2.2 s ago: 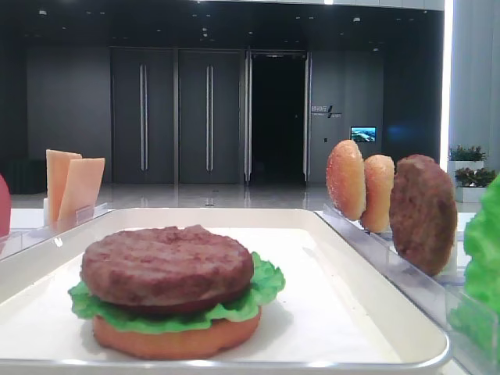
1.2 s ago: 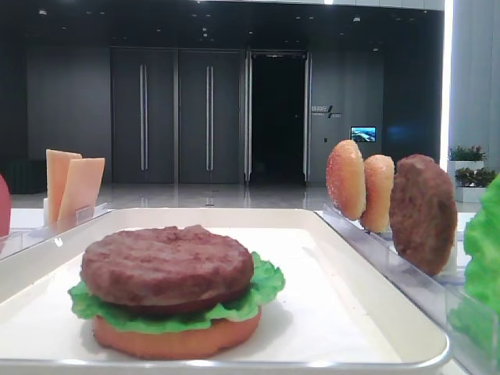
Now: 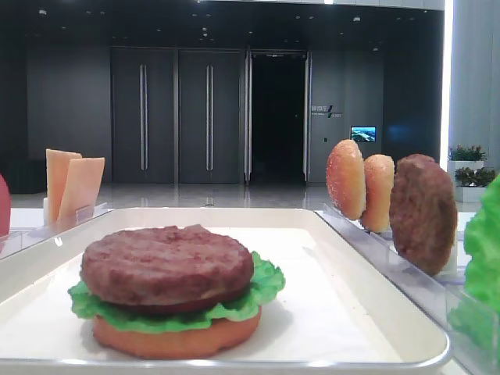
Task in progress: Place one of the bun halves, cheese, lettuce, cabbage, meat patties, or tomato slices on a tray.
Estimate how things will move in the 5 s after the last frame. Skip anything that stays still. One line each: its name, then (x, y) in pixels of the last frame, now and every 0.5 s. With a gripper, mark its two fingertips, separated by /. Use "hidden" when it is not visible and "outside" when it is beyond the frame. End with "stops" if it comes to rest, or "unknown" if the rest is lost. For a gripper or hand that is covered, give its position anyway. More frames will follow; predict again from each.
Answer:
robot's left gripper: outside outside outside outside/(20, 133) outside/(51, 139) (23, 144)/(85, 135) (58, 143)/(120, 131) (70, 150)/(132, 137) (77, 152)/(137, 139) (76, 152)/(133, 141) (78, 166)/(128, 157)

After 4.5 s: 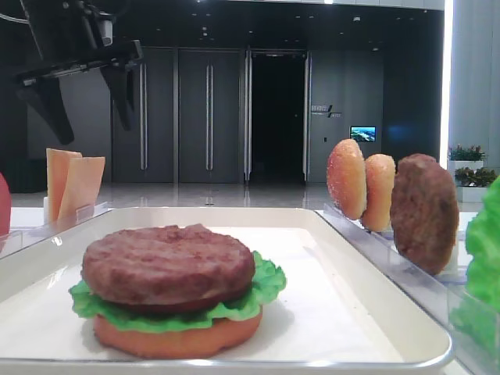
orange cheese slice: (80, 193) (80, 193) (80, 193) (80, 192) (80, 192) (80, 191) (84, 185) (102, 174) (116, 153) (110, 126) (105, 104)
robot's left gripper: (76, 152)/(133, 141) (78, 165)/(129, 156) (68, 169)/(117, 164) (69, 186)/(117, 181) (83, 184)/(95, 183) (86, 184)/(89, 184) (94, 180)/(97, 179) (116, 167)/(119, 167) (112, 145)/(116, 144) (103, 111)/(107, 110) (103, 85)/(106, 83)

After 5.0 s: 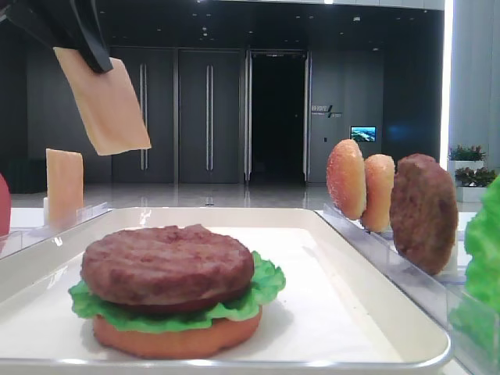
orange cheese slice: (105, 104) (103, 99) (114, 99) (137, 89) (160, 79) (177, 78) (162, 112) (145, 141) (146, 154) (154, 157) (163, 160)
robot's left gripper: (103, 86)/(107, 84) (100, 81)/(103, 78) (121, 79)/(124, 76) (155, 62)/(158, 59) (170, 52)/(173, 48) (179, 47)/(182, 43) (154, 99)/(157, 95) (147, 110)/(151, 105) (153, 115)/(156, 110) (164, 115)/(167, 111) (169, 125)/(173, 120)

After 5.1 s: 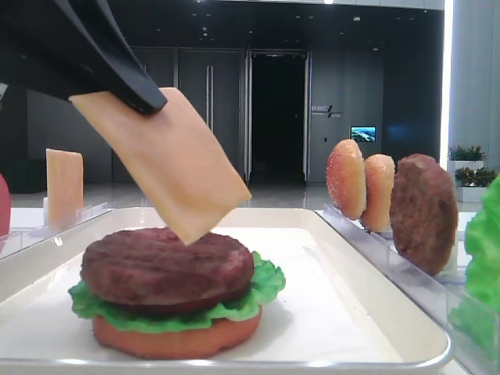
orange cheese slice: (164, 161) (166, 167) (163, 180) (156, 188) (142, 198) (127, 216) (124, 217) (123, 225) (123, 239) stops
robot's left gripper: (170, 130)/(173, 125) (171, 136)/(174, 131) (169, 148)/(173, 144) (165, 153)/(169, 149) (148, 175)/(178, 138) (113, 208)/(162, 158) (107, 196)/(166, 142) (94, 199)/(156, 147) (88, 202)/(151, 153) (80, 152)/(135, 113) outside/(30, 106)

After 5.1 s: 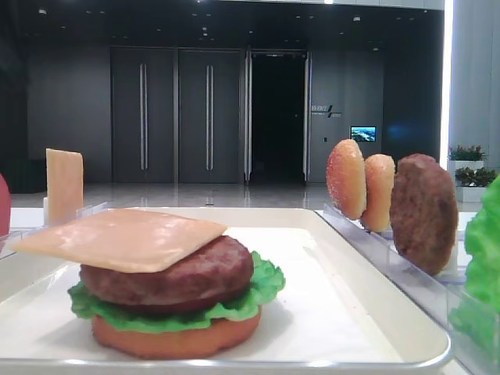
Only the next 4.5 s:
robot's left gripper: outside/(14, 105) outside outside outside stops

